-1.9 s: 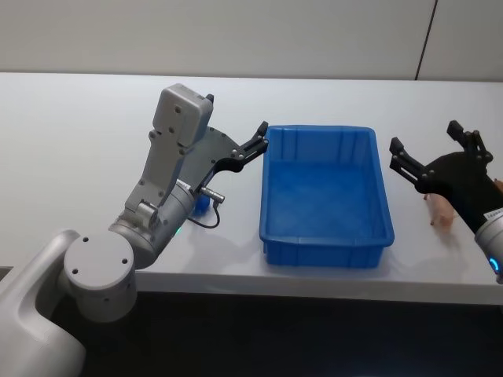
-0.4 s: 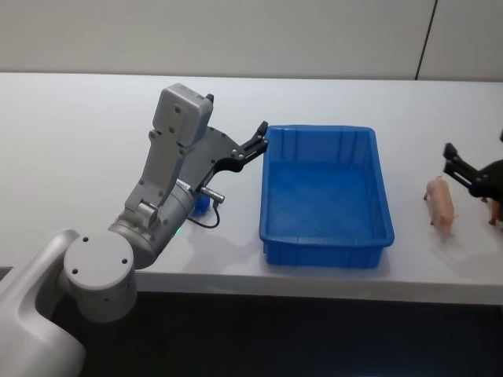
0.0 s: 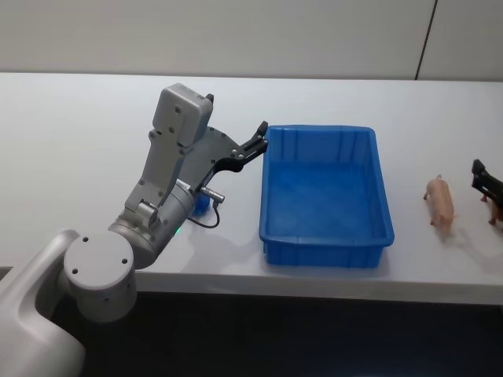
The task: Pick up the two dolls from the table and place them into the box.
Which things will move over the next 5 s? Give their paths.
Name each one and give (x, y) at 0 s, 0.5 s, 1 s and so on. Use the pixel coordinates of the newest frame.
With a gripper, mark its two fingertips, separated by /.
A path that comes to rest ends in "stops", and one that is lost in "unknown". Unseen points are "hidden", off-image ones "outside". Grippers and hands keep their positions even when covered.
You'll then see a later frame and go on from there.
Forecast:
brown toy animal: (501, 204) (501, 204) (501, 204) (501, 204) (501, 202) (501, 165) (469, 116) (393, 148) (344, 177) (336, 202) (330, 221)
robot's right gripper: (478, 169)/outside (484, 187)/outside (480, 202)/outside (488, 208)/outside (497, 205)/outside (493, 171)/outside (461, 127)/(483, 120) (396, 121)/(417, 110) (335, 144)/(363, 123) (339, 144)/(378, 117) (388, 155)/(432, 135)

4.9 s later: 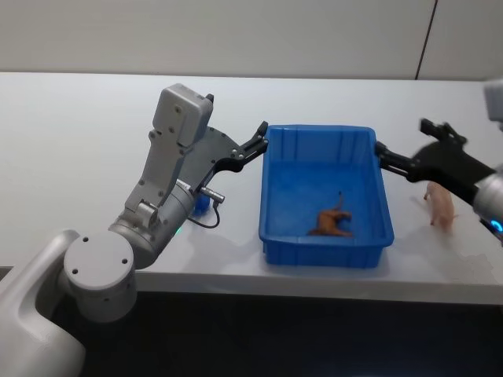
pink toy pig: (440, 204) (440, 204) (440, 204) (439, 203) (438, 202) (425, 181) (405, 147) (364, 155) (321, 197) stops
robot's right gripper: (379, 150)/(422, 128) (409, 181)/(453, 163) (413, 202)/(457, 185) (414, 214)/(458, 198) (422, 214)/(448, 206) (429, 194)/(446, 188) (412, 154)/(430, 146) (357, 139)/(378, 125) (333, 135)/(371, 108) (370, 133)/(411, 108) (391, 139)/(433, 114)

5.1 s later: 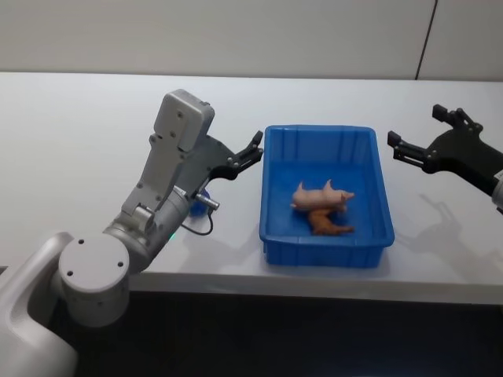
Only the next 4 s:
blue toy: (196, 200) (196, 200) (196, 200) (196, 200) (194, 198) (191, 197) (218, 188) (253, 178) (288, 167)
robot's left gripper: (202, 108)/(251, 135) (190, 137)/(238, 161) (183, 160)/(227, 181) (179, 172)/(219, 193) (172, 184)/(209, 203) (178, 186)/(199, 198) (193, 155)/(211, 166) (249, 110)/(269, 124) (280, 86)/(321, 117)

